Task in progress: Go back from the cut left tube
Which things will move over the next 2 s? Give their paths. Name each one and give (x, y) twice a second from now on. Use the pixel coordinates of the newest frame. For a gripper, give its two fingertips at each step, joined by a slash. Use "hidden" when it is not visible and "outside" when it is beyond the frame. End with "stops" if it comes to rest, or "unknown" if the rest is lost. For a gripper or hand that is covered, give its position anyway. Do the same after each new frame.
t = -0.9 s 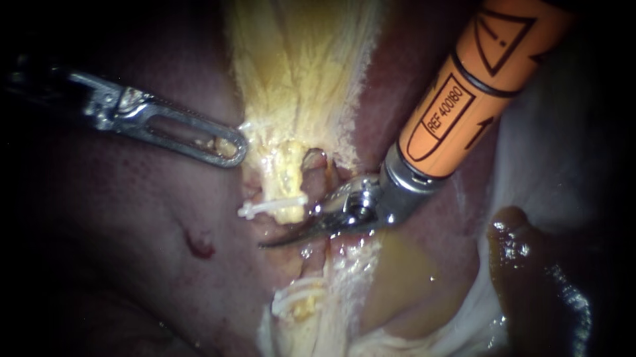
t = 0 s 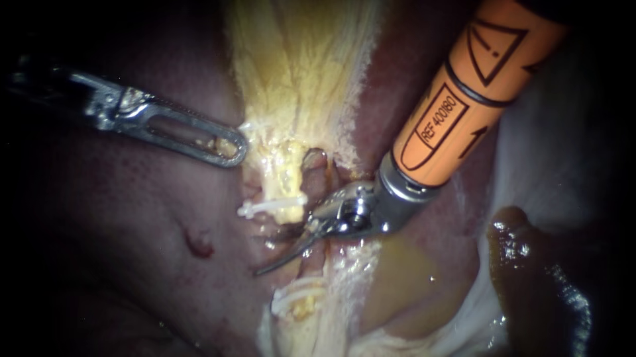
yellow gallbladder with clipped tube: (296, 91) (296, 91) (296, 91) (303, 91) (309, 91)
left gripper: (244, 152)/(242, 157) (244, 151)/(242, 156) (243, 150)/(241, 155) (265, 154)/(263, 159) (288, 158)/(285, 163)
right gripper: (261, 238)/(253, 275) (315, 209)/(315, 254) (369, 181)/(376, 233) (391, 171)/(400, 227) (391, 172)/(399, 229)

